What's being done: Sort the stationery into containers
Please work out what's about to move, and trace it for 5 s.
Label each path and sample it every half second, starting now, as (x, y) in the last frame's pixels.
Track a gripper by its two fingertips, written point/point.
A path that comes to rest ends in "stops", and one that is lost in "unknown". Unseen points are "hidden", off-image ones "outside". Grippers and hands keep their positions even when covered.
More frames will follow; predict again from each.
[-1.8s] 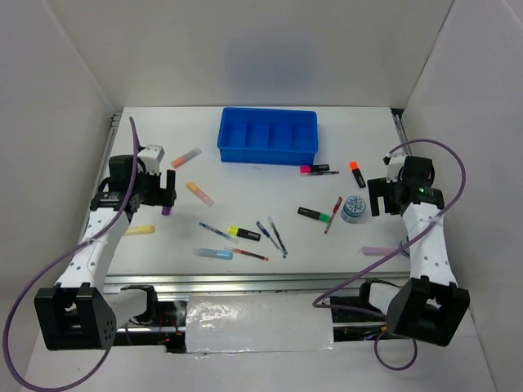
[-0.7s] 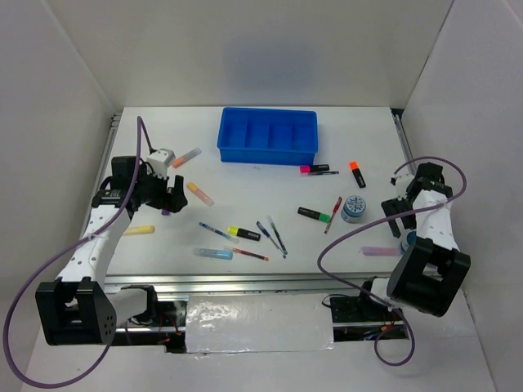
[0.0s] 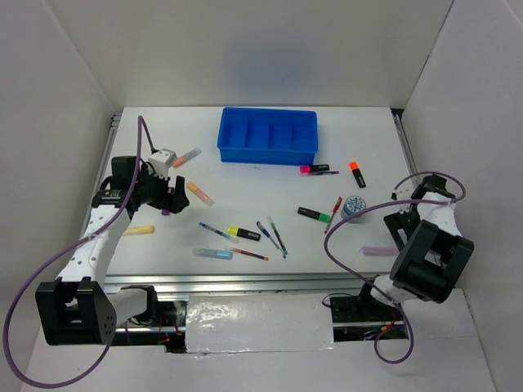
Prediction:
blue jar with patterned lid: hidden hidden (408, 208) (356, 186) (298, 174) (274, 179) (267, 183) (264, 184) (262, 183) (254, 172) (243, 129)
robot's left gripper: (166, 193)/(188, 202) (166, 193)/(188, 202) (170, 193)/(189, 200) (177, 176)/(193, 186) (210, 165)/(222, 186) (247, 175)/(257, 202) (249, 171)/(263, 199) (250, 171)/(264, 197) (253, 175)/(264, 198) (243, 168)/(256, 187) (228, 128)/(245, 137)
robot's right gripper: (402, 252)/(428, 243) (400, 252)/(421, 246) (402, 234)/(421, 229) (354, 187)/(369, 178) (290, 174)/(291, 174) (274, 181)/(272, 183) (268, 185)/(266, 187) (264, 185)/(263, 188) (262, 184)/(261, 188) (286, 163)/(284, 170) (322, 155)/(324, 161)

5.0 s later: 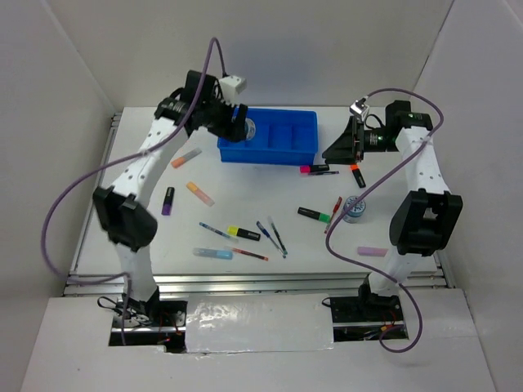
blue jar with patterned lid: (353, 209) (353, 209) (353, 209) (353, 209) (353, 209) (353, 209) (353, 209) (353, 209) (353, 209) (348, 207) (312, 197)
robot's left gripper: (228, 128)/(245, 136) (218, 130)/(234, 138) (222, 128)/(238, 135) (223, 124)/(240, 132) (224, 129)/(240, 138) (221, 120)/(241, 130) (219, 118)/(239, 128) (208, 116)/(230, 127) (211, 148)/(231, 159) (204, 150)/(224, 160) (199, 152)/(220, 161)
robot's right gripper: (322, 155)/(324, 161) (322, 165)/(327, 169) (322, 167)/(327, 171) (322, 172)/(326, 175) (322, 173)/(325, 176) (320, 174)/(323, 176) (319, 177)/(321, 179) (342, 203)/(362, 200) (350, 208)/(374, 205) (344, 209)/(364, 205) (345, 204)/(362, 200)

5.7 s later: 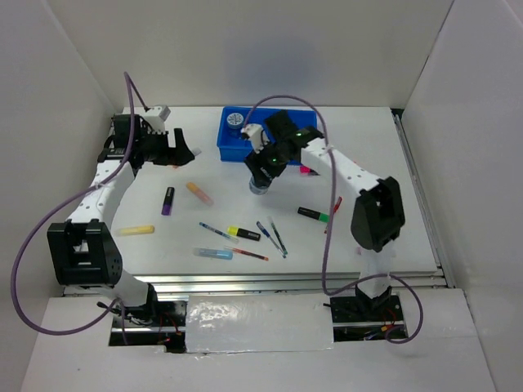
blue jar with patterned lid: (259, 180) (250, 193) (248, 191) (248, 191) (248, 191) (248, 191) (245, 188) (238, 149) (226, 130) (233, 132) (235, 134)
robot's left gripper: (173, 154)/(194, 156) (176, 166)/(197, 170) (205, 166)/(223, 175) (240, 175)/(256, 189) (244, 177)/(261, 192) (240, 176)/(258, 191) (238, 183)/(252, 193) (227, 138)/(243, 148) (215, 125)/(232, 132) (222, 126)/(238, 133) (224, 127)/(240, 134)
robot's right gripper: (257, 184)/(268, 172) (245, 197)/(256, 184) (267, 164)/(285, 150) (333, 176)/(355, 173) (336, 176)/(357, 174) (335, 179)/(356, 177) (335, 180)/(355, 178) (334, 181)/(353, 179) (331, 186)/(350, 184) (329, 189)/(348, 188) (329, 190)/(347, 189)

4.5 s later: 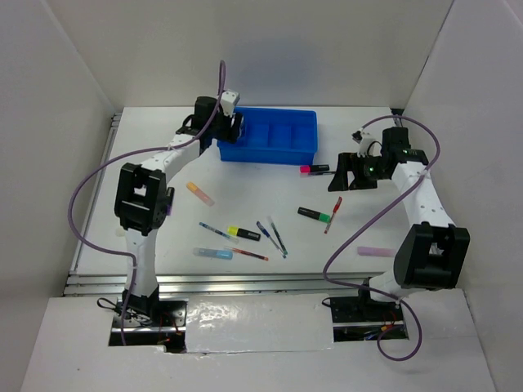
pastel purple highlighter: (377, 252) (377, 252) (377, 252) (377, 252) (377, 252) (377, 252) (377, 252) (376, 243) (362, 237) (335, 217) (313, 216)
robot's left gripper: (221, 126)/(238, 133) (224, 127)/(240, 134) (224, 124)/(244, 132) (219, 114)/(238, 124) (221, 160)/(234, 173) (240, 174)/(250, 189) (248, 182)/(257, 200) (246, 188)/(256, 205) (248, 183)/(260, 195) (255, 188)/(265, 194) (277, 192)/(286, 197)
robot's right gripper: (329, 189)/(348, 188) (329, 190)/(347, 189) (329, 190)/(347, 189) (338, 196)/(358, 193) (372, 237)/(389, 228) (383, 249)/(397, 236) (384, 257)/(394, 244) (390, 254)/(395, 247) (379, 248)/(381, 243) (352, 216)/(353, 210) (326, 213)/(326, 206)

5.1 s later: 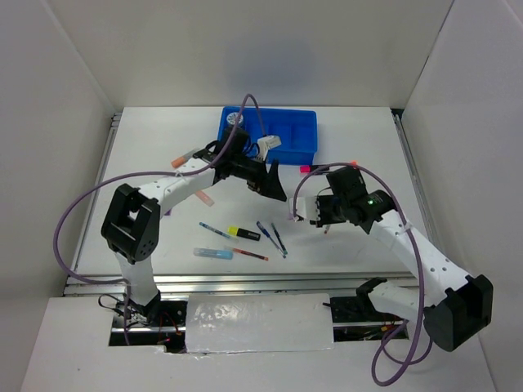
pastel purple highlighter: (308, 216) (299, 193) (292, 172) (290, 164) (289, 165) (287, 140) (289, 121) (298, 127) (306, 130) (303, 140) (304, 143)
robot's left gripper: (277, 193)/(286, 198) (244, 165)/(251, 163) (266, 162)/(277, 162) (276, 161)/(291, 163) (284, 166)/(291, 166) (281, 147)/(284, 147) (292, 119)/(296, 120) (301, 119)/(304, 120) (304, 130)/(308, 130) (296, 129)/(312, 132) (240, 82)/(257, 81)
robot's right gripper: (324, 213)/(324, 206) (312, 208)/(315, 202) (297, 191)/(301, 191) (288, 187)/(292, 187) (285, 188)/(288, 189) (296, 176)/(307, 179) (331, 167)/(342, 170) (331, 175)/(342, 179) (331, 177)/(341, 181) stops

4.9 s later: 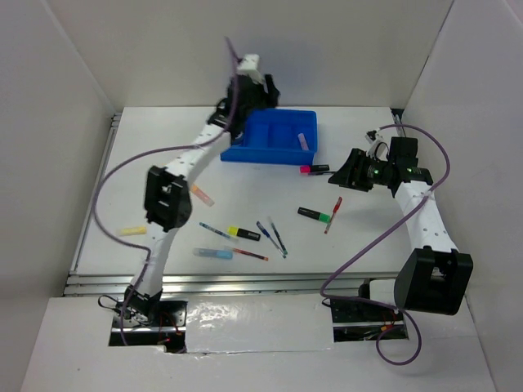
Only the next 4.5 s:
pastel orange highlighter: (200, 194) (198, 192) (196, 191) (197, 191) (210, 180) (267, 135) (305, 125) (303, 124) (301, 130) (301, 136)
robot's left gripper: (260, 92)/(277, 92) (191, 149)/(207, 144) (184, 194)/(202, 186) (195, 198)/(207, 192) (206, 196)/(212, 194) (268, 132)/(274, 132) (301, 129)/(307, 130) (302, 122)/(307, 123) (298, 128)/(304, 129) (291, 125)/(304, 127)
robot's right gripper: (329, 180)/(339, 183) (318, 181)/(328, 182) (315, 184)/(326, 184) (316, 186)/(326, 186) (316, 187)/(326, 187) (324, 188)/(334, 189) (331, 190)/(341, 192) stops

